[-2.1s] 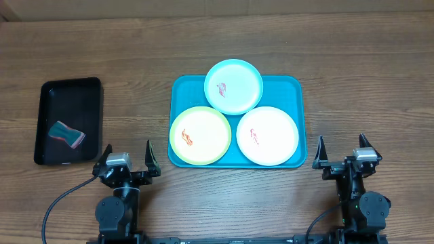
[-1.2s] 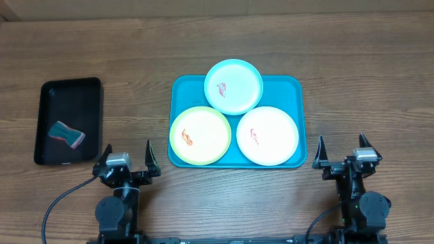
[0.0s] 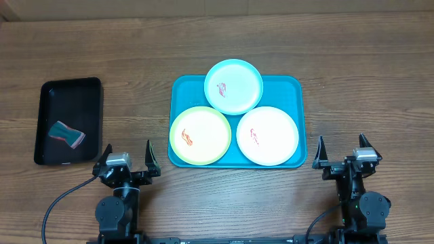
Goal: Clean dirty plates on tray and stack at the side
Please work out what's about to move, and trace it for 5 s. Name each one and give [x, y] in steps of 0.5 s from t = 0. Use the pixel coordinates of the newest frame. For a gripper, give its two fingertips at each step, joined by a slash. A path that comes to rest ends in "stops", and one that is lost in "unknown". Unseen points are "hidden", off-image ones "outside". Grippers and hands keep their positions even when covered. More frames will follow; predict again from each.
robot's left gripper: [112, 146]/[147, 141] [112, 146]/[147, 141] [119, 141]/[151, 138] [105, 132]/[139, 129] [80, 98]/[119, 85] [49, 116]/[79, 91] [38, 139]/[54, 112] [62, 149]/[78, 124] [79, 138]/[81, 136] [58, 146]/[79, 122] [63, 137]/[70, 129]

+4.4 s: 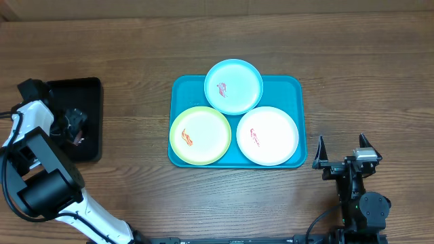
green and pink sponge: [66, 134] [66, 134] [66, 134] [67, 134] [67, 134] [68, 134] [68, 131] [63, 123] [70, 128] [70, 118] [60, 101]
robot's left gripper: [63, 147]/[82, 124] [66, 133]/[67, 132] [55, 144]/[76, 120] [63, 137]/[69, 132] [76, 138]/[78, 135] [60, 141]/[78, 118] [69, 131]/[69, 131] [57, 115]/[57, 115] [62, 121]/[63, 121] [60, 99]/[60, 99] [42, 84]/[42, 84]

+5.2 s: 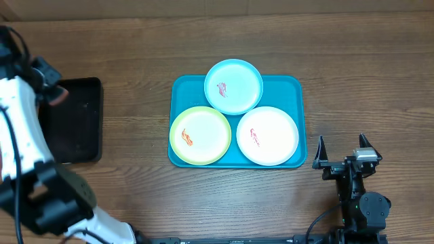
green and pink sponge: [53, 92] [77, 84] [123, 98] [184, 126] [202, 138] [202, 138] [202, 138] [202, 138] [202, 138] [202, 139] [203, 134]
robot's left gripper: [49, 87]/[49, 87] [66, 88]/[66, 88] [158, 99]/[158, 99] [197, 125]/[198, 125] [193, 134]/[211, 132] [194, 135]/[203, 134] [195, 134]/[203, 133] [193, 135]/[206, 133] [193, 133]/[212, 130] [204, 137]/[207, 137] [193, 137]/[193, 137]

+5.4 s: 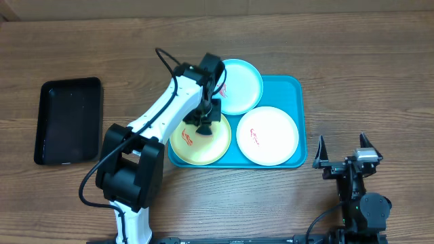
green and pink sponge: [204, 126] [207, 124] [207, 125] [206, 126] [204, 126] [199, 125] [195, 125] [195, 125] [195, 125] [195, 125] [196, 131]
robot's left gripper: [205, 122]/[205, 122] [209, 119]/[209, 119] [208, 121]/[209, 121] [208, 122]/[208, 122] [207, 122]/[207, 122] [196, 120]/[196, 120] stops
robot's right gripper: [322, 137]/[361, 135] [289, 177]/[325, 146] [308, 135]/[347, 106] [285, 77]/[301, 76] [263, 87]/[276, 92] [231, 100]/[248, 103] [233, 101]/[247, 104] [226, 102]/[240, 103] [225, 104]/[240, 105] [221, 118]/[233, 118] [229, 127]/[236, 127]

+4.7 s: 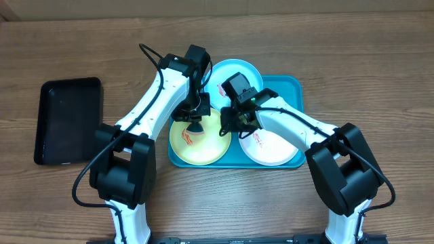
green and pink sponge: [195, 125] [198, 136] [186, 142] [191, 138] [188, 137] [180, 138] [205, 131] [210, 144] [193, 137] [198, 140] [195, 141]
yellow plate: [200, 136] [201, 136] [200, 136] [201, 134] [201, 133] [200, 132] [201, 130] [200, 130] [198, 127] [199, 129] [200, 130]
robot's left gripper: [196, 120]/[196, 120] [200, 132]/[200, 132] [188, 139]/[188, 139] [196, 134]/[196, 133] [188, 141]/[188, 141] [173, 138]/[174, 138] [211, 127]/[211, 127] [216, 143]/[216, 143] [192, 133]/[192, 133] [213, 132]/[213, 132] [197, 137]/[197, 137]

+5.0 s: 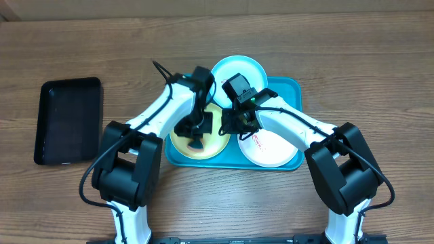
green and pink sponge: [195, 141] [164, 108] [150, 110] [135, 112] [135, 112] [135, 112] [136, 112] [137, 112] [140, 110] [144, 108] [147, 107]
yellow plate: [200, 130] [199, 123] [209, 107] [218, 91] [230, 86] [281, 79] [336, 87] [337, 94] stops
robot's left gripper: [197, 137]/[197, 137] [165, 101]/[165, 101] [133, 107]/[133, 107] [132, 107]/[132, 107] [132, 107]/[132, 107] [133, 107]/[133, 107] [134, 107]/[134, 107] [134, 106]/[134, 106] [137, 105]/[138, 105] [145, 102]/[145, 102] [146, 102]/[146, 101]
robot's right gripper: [232, 128]/[232, 128] [231, 118]/[231, 118] [239, 93]/[239, 93] [237, 85]/[237, 85] [239, 86]/[239, 86] [331, 79]/[331, 79] [366, 101]/[368, 103] [339, 83]/[353, 96] [272, 71]/[298, 77] [262, 73]/[285, 76] [258, 83]/[264, 83]

